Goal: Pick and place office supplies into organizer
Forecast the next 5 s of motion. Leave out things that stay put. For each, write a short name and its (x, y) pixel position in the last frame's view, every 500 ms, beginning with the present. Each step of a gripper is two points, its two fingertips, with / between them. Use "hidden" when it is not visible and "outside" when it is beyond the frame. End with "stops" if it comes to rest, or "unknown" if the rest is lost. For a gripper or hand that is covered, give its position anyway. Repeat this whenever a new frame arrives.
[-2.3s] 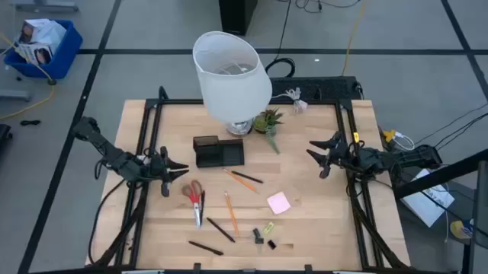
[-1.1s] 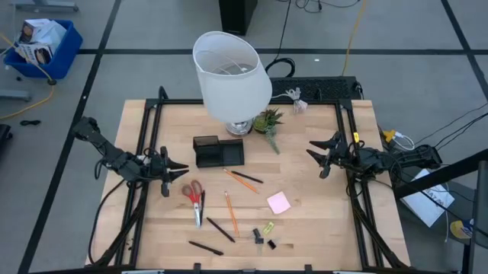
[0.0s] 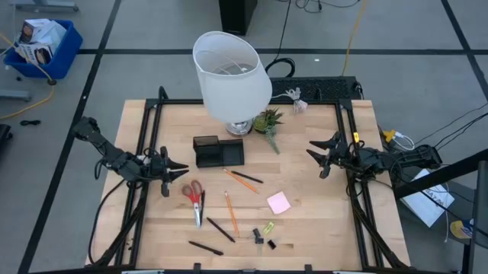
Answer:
robot's right gripper: (306, 150)/(308, 143) (307, 148)/(309, 143) (299, 159)/(300, 157) (293, 160)/(293, 160) (266, 174)/(267, 170) (252, 185)/(256, 173) (256, 180)/(259, 171) (255, 182)/(259, 173) (256, 183)/(259, 174) stops

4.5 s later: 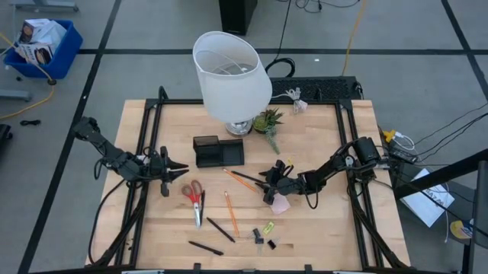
black pen: (247, 177) (247, 177) (247, 176) (245, 177) (240, 177) (230, 174) (227, 174) (223, 173) stops
robot's left gripper: (189, 166)/(189, 170) (188, 165)/(188, 169) (180, 153)/(180, 157) (181, 154)/(181, 158) (182, 156)/(182, 159) (185, 155)/(185, 161) (195, 157)/(196, 165) (203, 163)/(203, 169) (214, 168)/(214, 174) (217, 170)/(218, 173) (218, 166)/(218, 169)
robot's right gripper: (256, 183)/(260, 174) (257, 181)/(259, 177) (257, 181)/(257, 179) (253, 181)/(254, 180) (249, 180)/(249, 178) (238, 179)/(238, 177) (232, 179)/(233, 177) stops

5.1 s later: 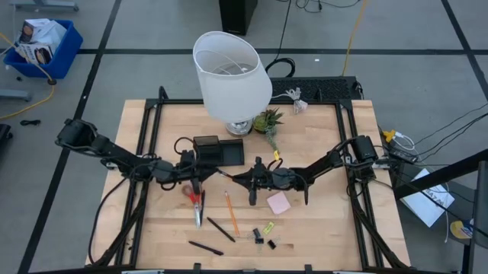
black pen: (222, 174) (222, 174) (222, 174) (222, 172) (216, 159) (208, 146) (202, 138) (201, 136) stops
robot's left gripper: (218, 165)/(218, 168) (219, 169)/(219, 170) (219, 170)/(219, 171) (218, 168)/(218, 169) (212, 158)/(213, 159) (195, 141)/(196, 142) (192, 134)/(193, 135) (191, 128)/(193, 130) (196, 137)/(198, 140) (196, 147)/(198, 150) (197, 157)/(198, 160)
robot's right gripper: (232, 179)/(233, 177) (232, 179)/(233, 177) (233, 177)/(233, 175) (233, 179)/(234, 173) (233, 182)/(236, 172) (233, 182)/(236, 173) (233, 182)/(236, 173) (234, 183)/(236, 173) (235, 181)/(238, 171) (236, 167)/(239, 156) (229, 168)/(231, 158)

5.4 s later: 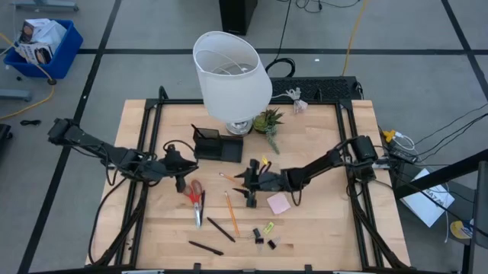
robot's right gripper: (233, 187)/(234, 177) (247, 192)/(249, 182) (249, 194)/(252, 185) (251, 190)/(251, 189) (247, 191)/(247, 191) (245, 190)/(245, 190) (245, 191)/(246, 191) (248, 191)/(251, 182) (246, 196)/(249, 186) (250, 192)/(252, 185) (252, 192)/(254, 186)

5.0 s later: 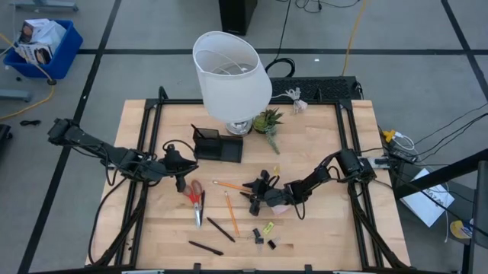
orange pencil: (232, 186) (232, 186) (234, 186) (234, 186) (231, 183) (226, 178) (223, 180) (219, 182) stops
robot's left gripper: (198, 163)/(199, 166) (198, 163)/(199, 166) (197, 163)/(199, 166) (199, 163)/(200, 166) (199, 161)/(201, 168) (201, 165)/(203, 175) (203, 174)/(202, 185) (209, 178)/(208, 190) (209, 177)/(208, 189) (209, 180)/(209, 184) (209, 180)/(209, 183)
robot's right gripper: (252, 192)/(254, 186) (251, 191)/(252, 188) (249, 191)/(250, 190) (245, 192)/(245, 191) (242, 187)/(243, 186) (237, 181)/(238, 180) (236, 183)/(236, 182) (230, 185)/(230, 184) stops

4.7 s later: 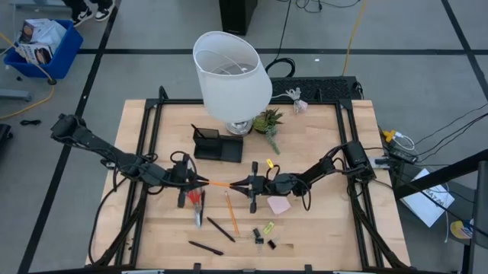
orange pencil: (218, 183) (218, 183) (220, 177) (217, 168) (210, 151) (196, 135) (195, 133) (197, 136) stops
robot's left gripper: (209, 181)/(209, 182) (209, 180)/(209, 181) (209, 176)/(209, 177) (209, 165)/(209, 166) (197, 149)/(198, 150) (184, 135)/(185, 136) (187, 133)/(188, 133) (190, 130)/(194, 134) (197, 142)/(200, 146) (203, 160)/(205, 165) (201, 185)/(201, 190)
robot's right gripper: (230, 186)/(230, 185) (230, 186)/(230, 183) (232, 187)/(232, 182) (241, 182)/(242, 178) (242, 183)/(243, 178) (242, 182)/(243, 178) (241, 182)/(243, 177) (241, 182)/(243, 177) (241, 187)/(241, 183) (241, 189)/(242, 184) (246, 204)/(247, 197)

